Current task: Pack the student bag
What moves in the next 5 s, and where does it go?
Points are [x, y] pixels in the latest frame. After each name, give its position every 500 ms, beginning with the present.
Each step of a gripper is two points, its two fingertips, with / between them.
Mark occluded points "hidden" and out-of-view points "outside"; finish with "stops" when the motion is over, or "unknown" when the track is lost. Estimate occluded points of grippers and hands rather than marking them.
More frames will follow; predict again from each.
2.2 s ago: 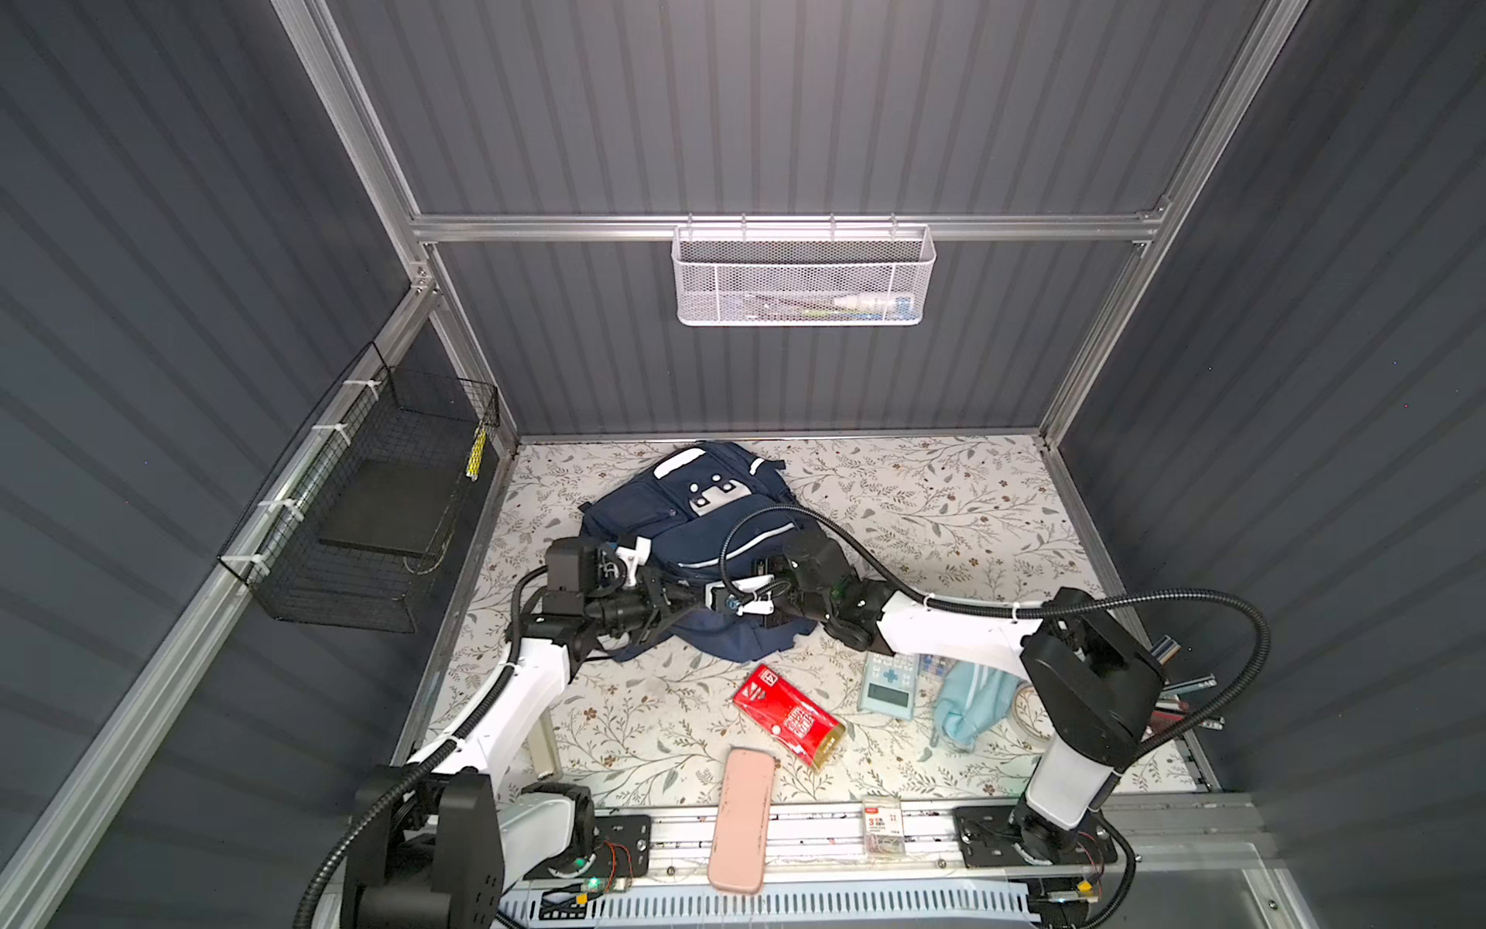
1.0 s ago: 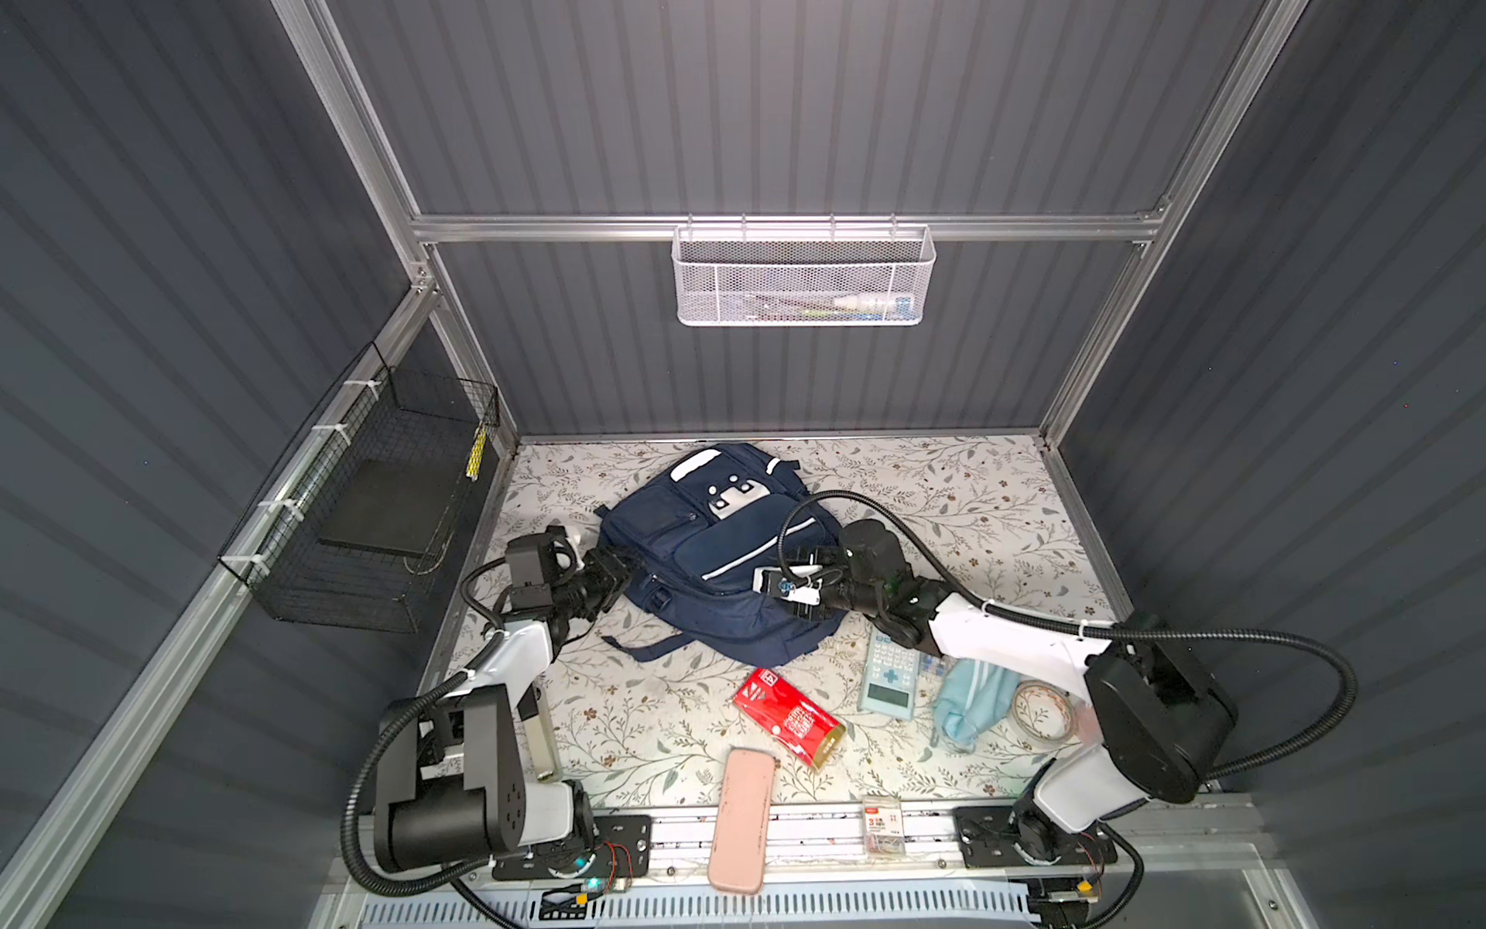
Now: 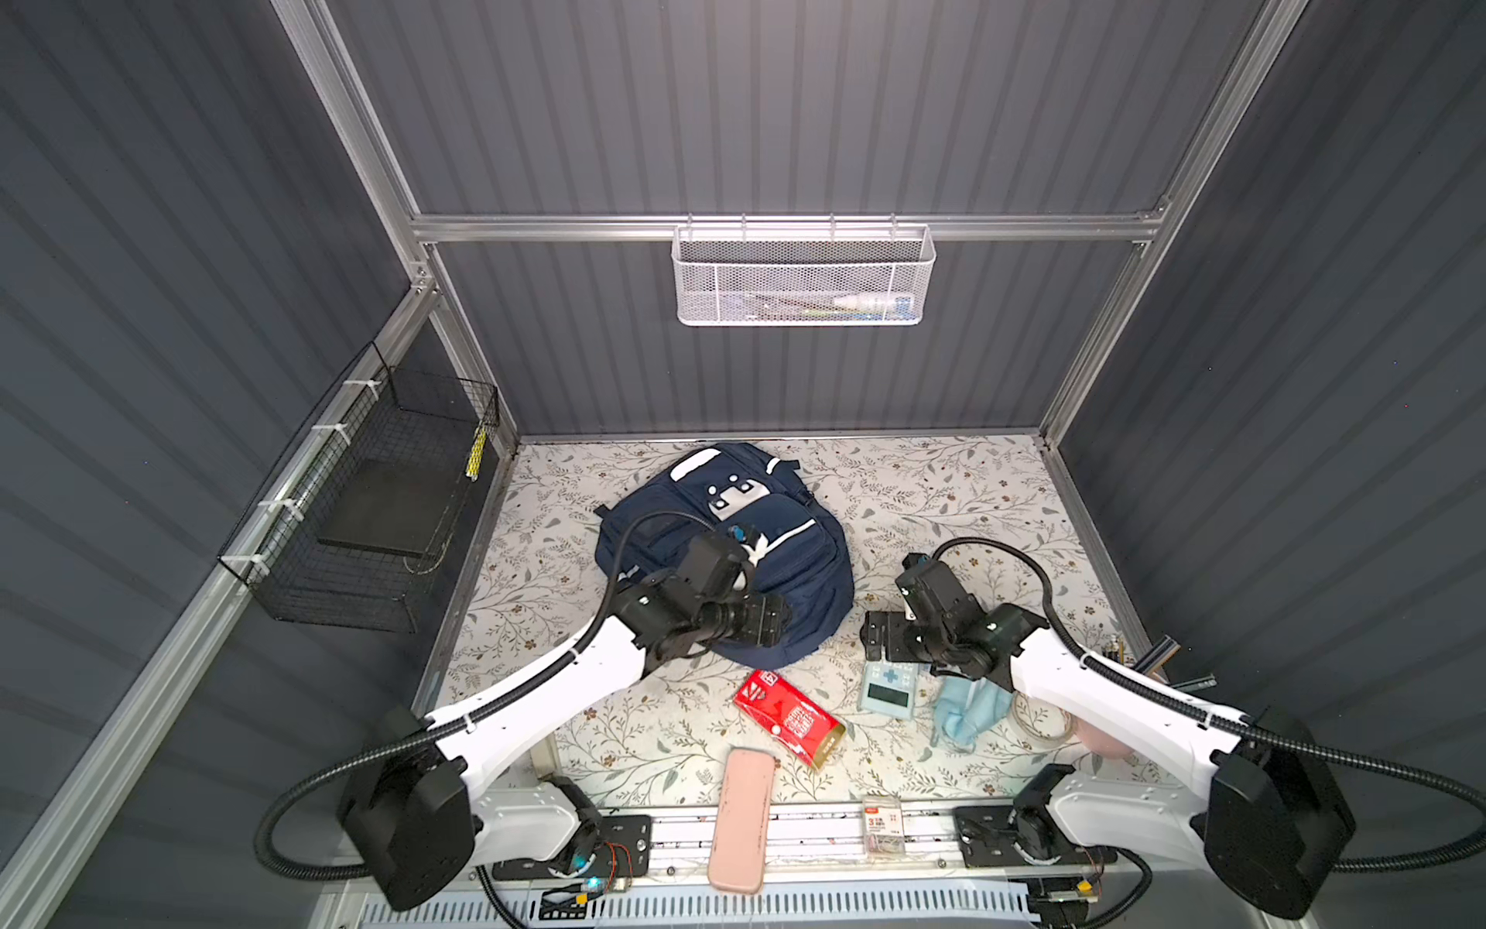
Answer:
light blue calculator: [892, 667] [892, 667] [891, 667] [885, 669] [880, 664] [871, 643] [784, 590] [731, 557] hidden hidden hidden
robot's left gripper: [745, 605]/[787, 614] [736, 562]/[776, 586] [765, 554]/[766, 554] [739, 518]/[740, 518] [745, 530]/[746, 530] [748, 532]/[750, 532] [730, 492]/[731, 492] [732, 480]/[733, 480] [737, 504]/[738, 504] [744, 514]/[745, 514] [744, 516]/[745, 516]
robot's right gripper: [862, 634]/[917, 635] [859, 654]/[913, 661] [865, 660]/[921, 670] [855, 667]/[912, 675] [855, 660]/[902, 668] [849, 641]/[898, 648] [737, 529]/[778, 538] [705, 522]/[751, 537] [798, 564]/[850, 578] [961, 651]/[1015, 678] [994, 671]/[995, 671]

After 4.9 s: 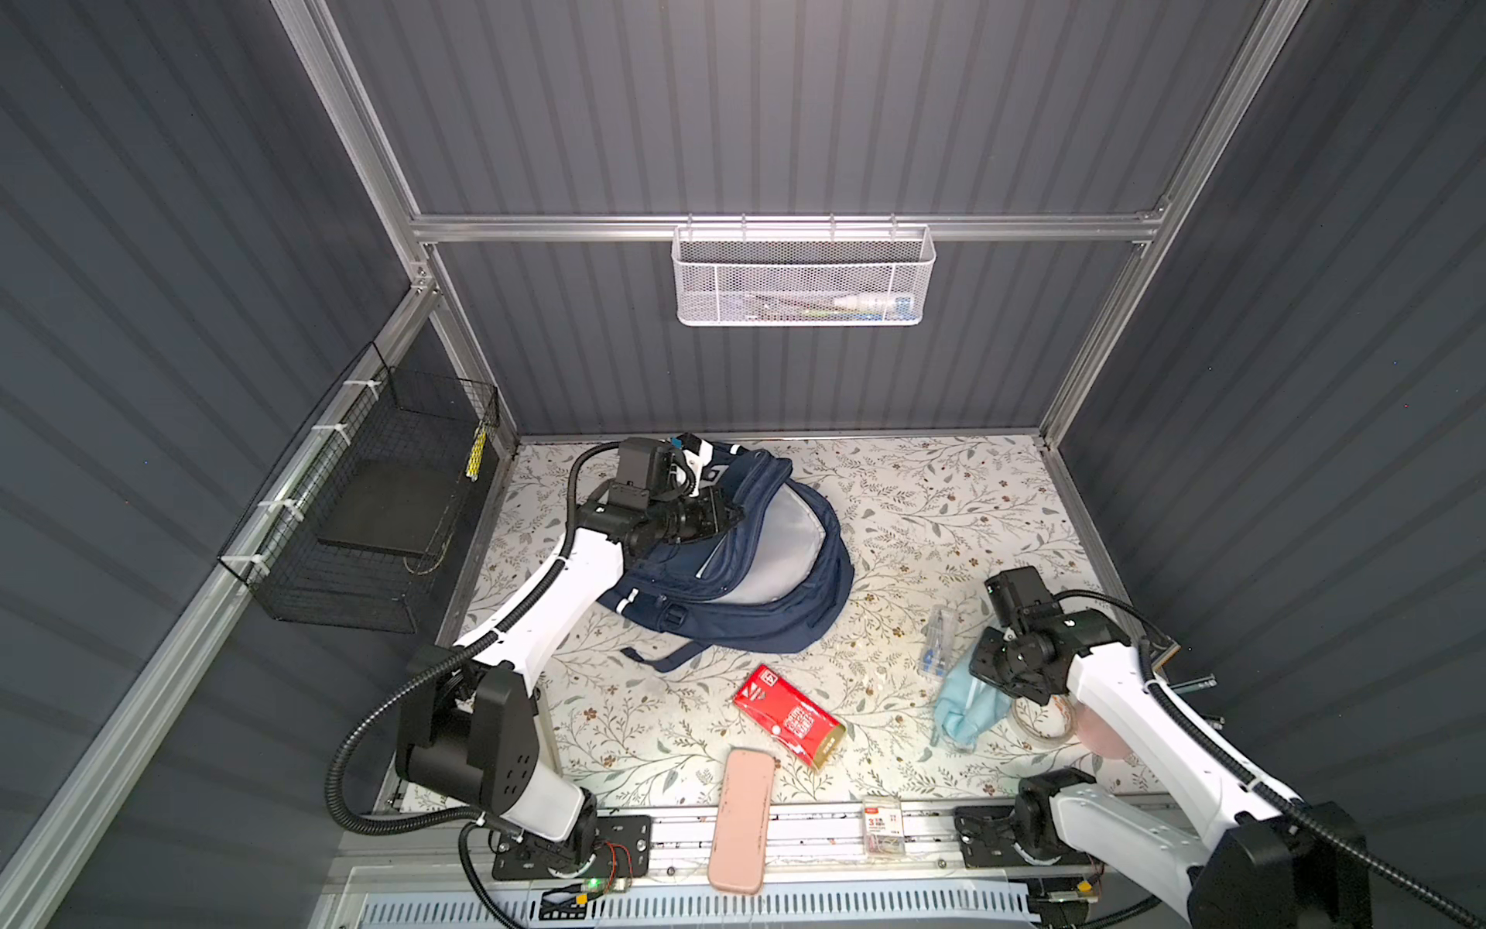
light blue fabric pouch: [975, 692] [947, 592] [806, 532] hidden [776, 481] [777, 482] [778, 485] [780, 488] [780, 488] hidden hidden
small clear case with blue contents: [936, 641] hidden [936, 641] [936, 641] [936, 641] [936, 641] [936, 641] [923, 633] [824, 572] hidden hidden
robot's left gripper: [744, 516]/[745, 515] [745, 510]/[746, 509] [744, 486]/[746, 486] [740, 470]/[741, 470] [743, 482]/[744, 482] [746, 502]/[746, 502] [747, 506]/[748, 505] [747, 506]/[748, 506] [747, 506]/[748, 506] [745, 504]/[746, 504] [771, 546]/[791, 541]
robot's right gripper: [993, 673]/[994, 674] [957, 590]/[957, 590] [775, 501]/[775, 501] [697, 503]/[703, 506] [749, 503]/[781, 518] [900, 598]/[952, 622] [916, 650]/[962, 664] [922, 639]/[943, 645] [802, 518]/[822, 522] [746, 536]/[779, 545] [833, 563]/[871, 573]

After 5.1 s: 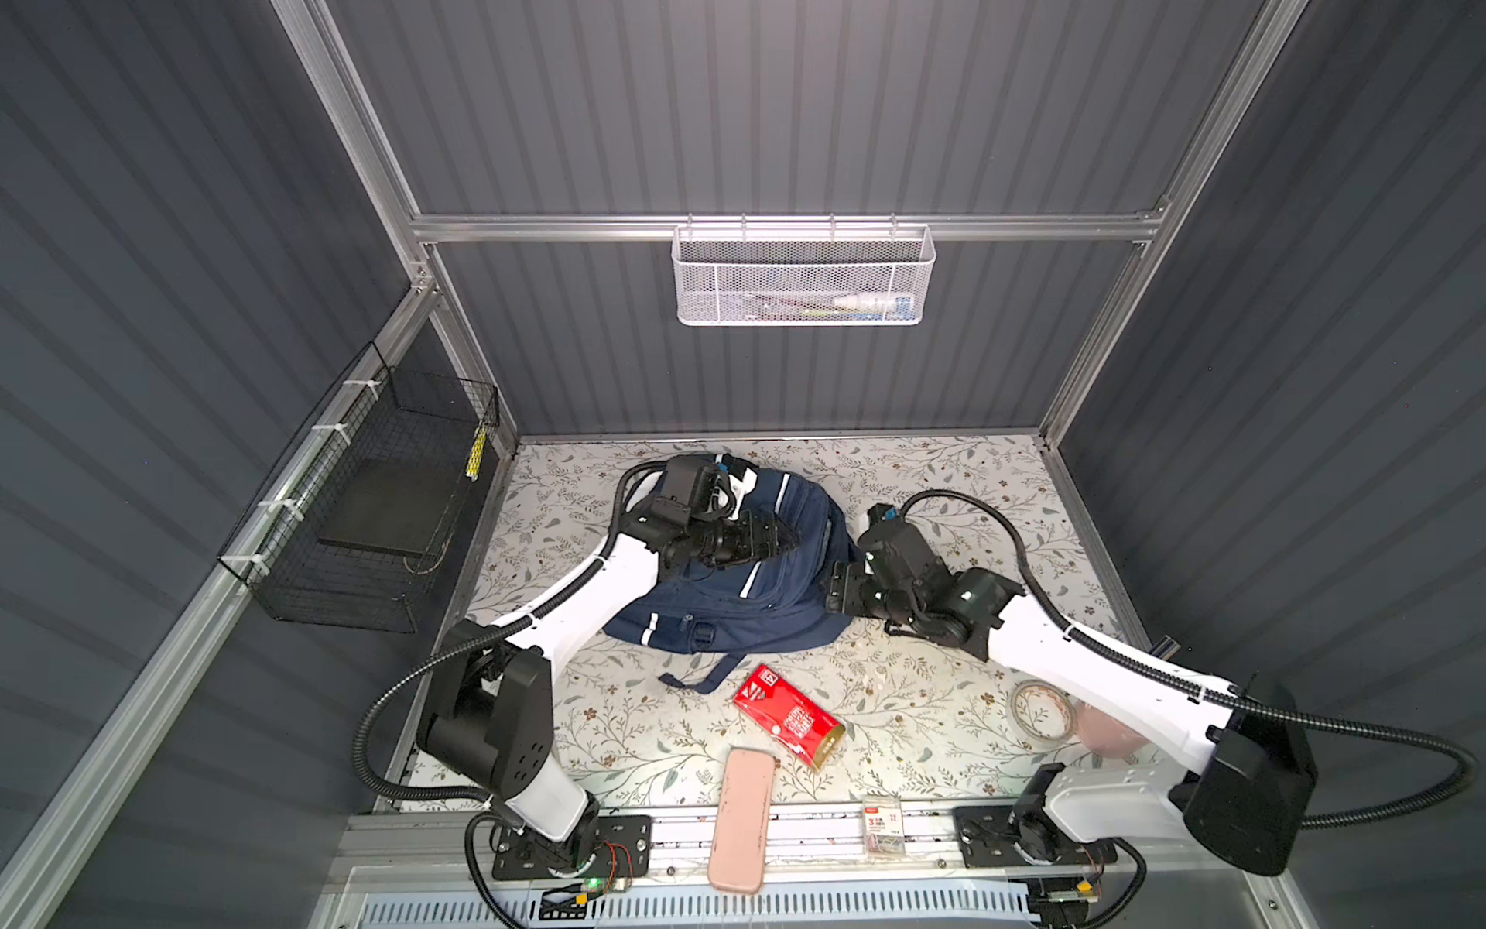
robot's left gripper: [762, 549]/[797, 541] [651, 580]/[682, 557] [657, 608]/[665, 595] [656, 594]/[659, 591] [671, 591]/[672, 590] [663, 588]/[664, 586] [660, 570]/[668, 557] [664, 585]/[680, 558] [684, 580]/[686, 578] [676, 579]/[677, 576] [671, 579]/[673, 576]
robot's right gripper: [818, 582]/[859, 585] [708, 626]/[746, 615] [666, 632]/[697, 624] [677, 614]/[683, 613] [713, 619]/[715, 618] [773, 618]/[775, 618] [798, 607]/[800, 607] [699, 611]/[700, 611] [708, 625]/[710, 624] [778, 582]/[780, 582] [749, 607]/[751, 606]

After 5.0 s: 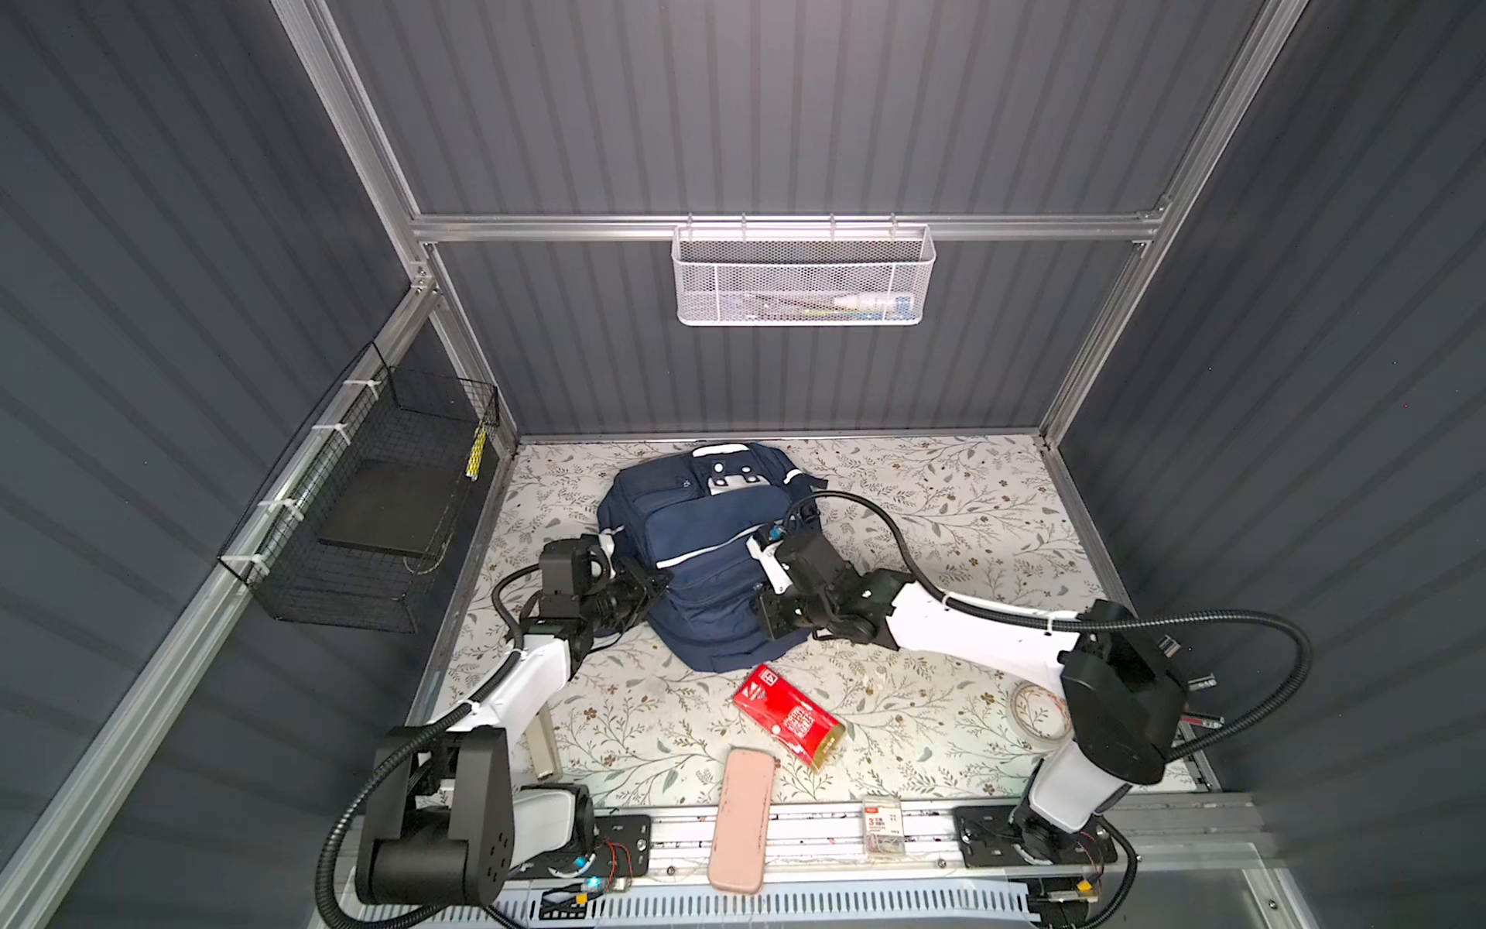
robot's left gripper: [671, 579]/[673, 576] [674, 570]/[675, 567] [660, 572]/[674, 551] [693, 608]/[713, 580] [703, 583]/[703, 582] [700, 577]/[701, 576] [695, 576]/[696, 575] [679, 567]/[697, 545] [693, 565]/[694, 564] stops
robot's right gripper: [749, 607]/[750, 606] [782, 589]/[783, 589] [778, 589]/[779, 588] [725, 600]/[727, 599] [716, 618]/[717, 618] [752, 596]/[753, 596] [758, 591]/[759, 591] [719, 565]/[720, 565] [716, 599]/[718, 598] [754, 591]/[755, 591] [763, 583]/[764, 582]

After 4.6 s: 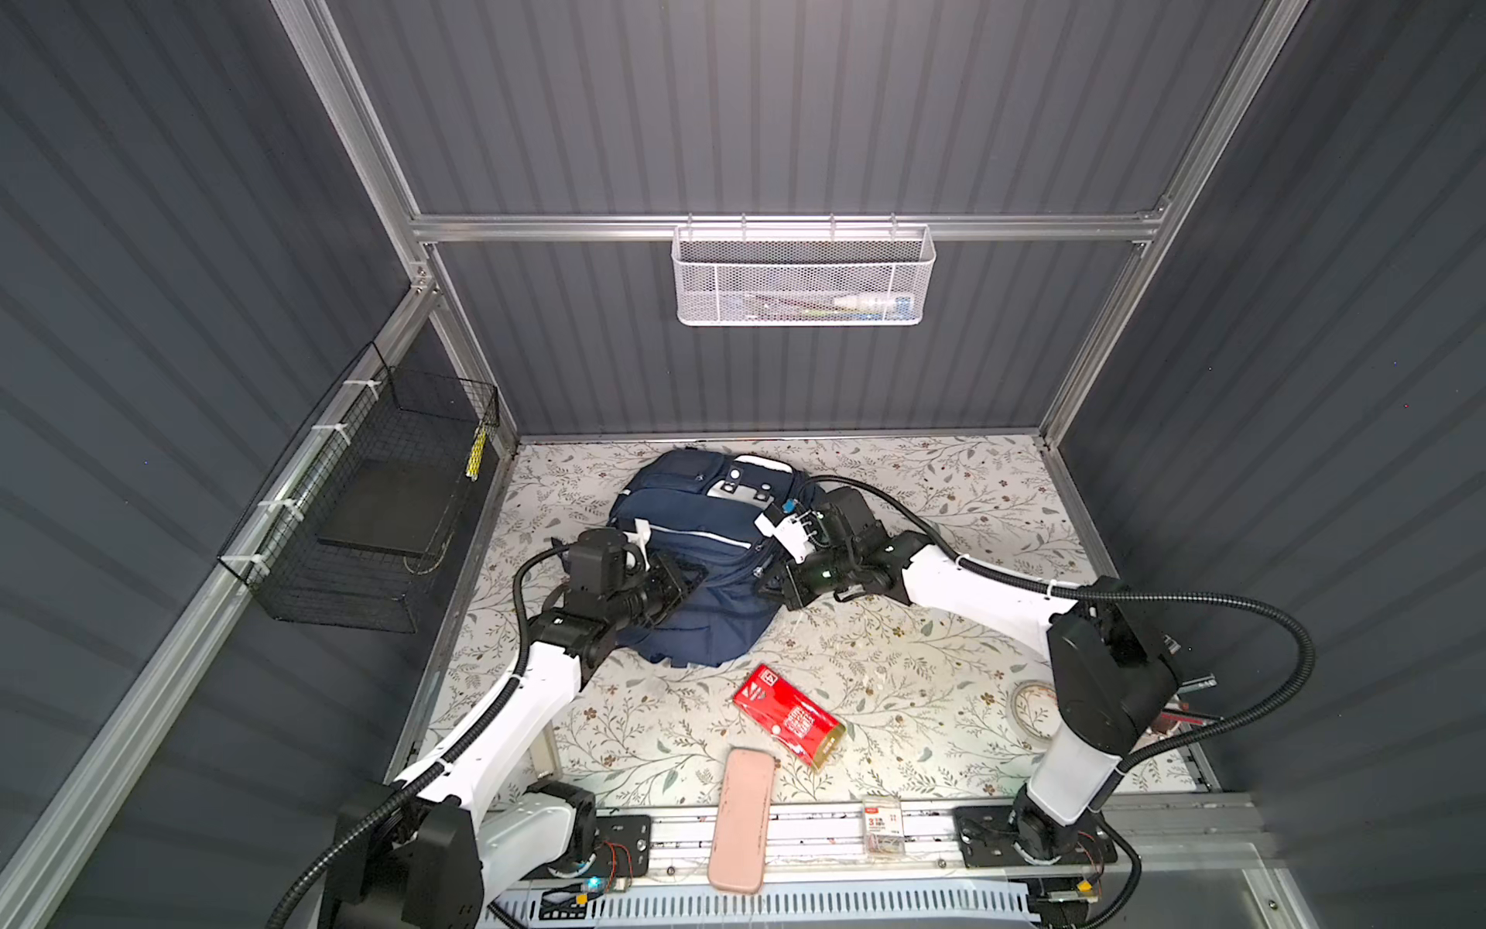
robot's left gripper: [701, 572]/[702, 571] [694, 573]/[695, 572] [686, 576]/[687, 575] [673, 575]/[688, 558] [684, 605]/[705, 585] [698, 595]/[699, 594] stops
robot's right gripper: [759, 589]/[760, 588] [770, 577]/[771, 576] [771, 569]/[772, 569] [779, 594]/[781, 593] [746, 597]/[747, 596] [735, 611]/[737, 611] [764, 602]/[769, 600] [825, 579]/[832, 578] [740, 614]/[766, 601] [735, 608]/[748, 601] [724, 617]/[728, 614]

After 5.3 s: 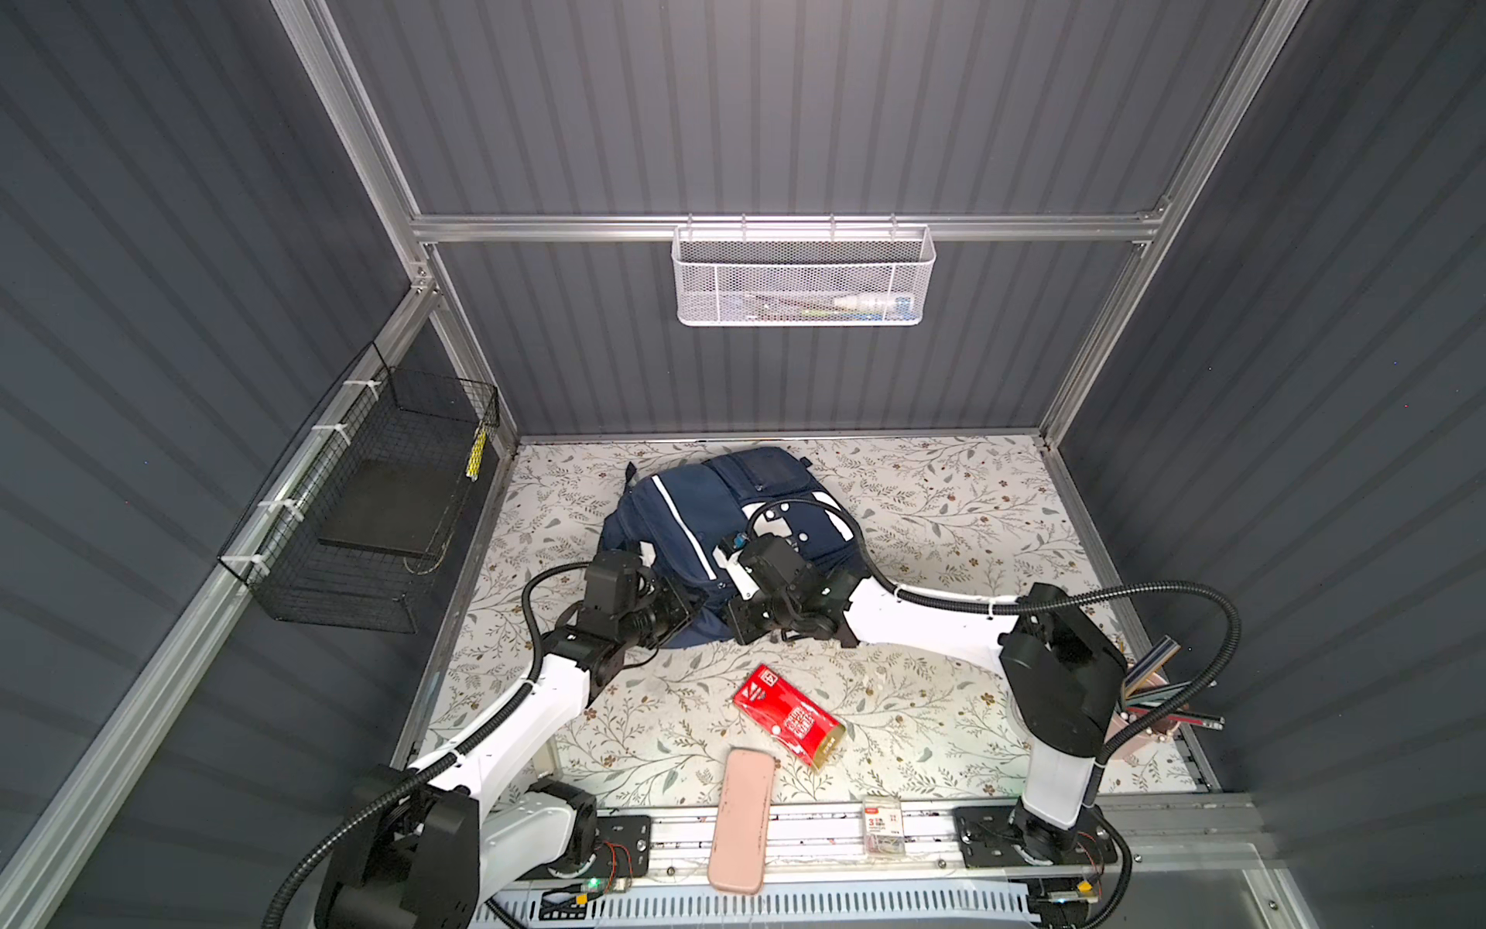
robot's right gripper: [721, 616]/[726, 614] [778, 598]/[782, 597] [782, 583]/[816, 571] [738, 567]/[768, 571] [736, 556]/[737, 556] [729, 553]/[729, 553] [717, 553]/[743, 555] [735, 568]/[747, 545] [708, 571]/[708, 569] stops

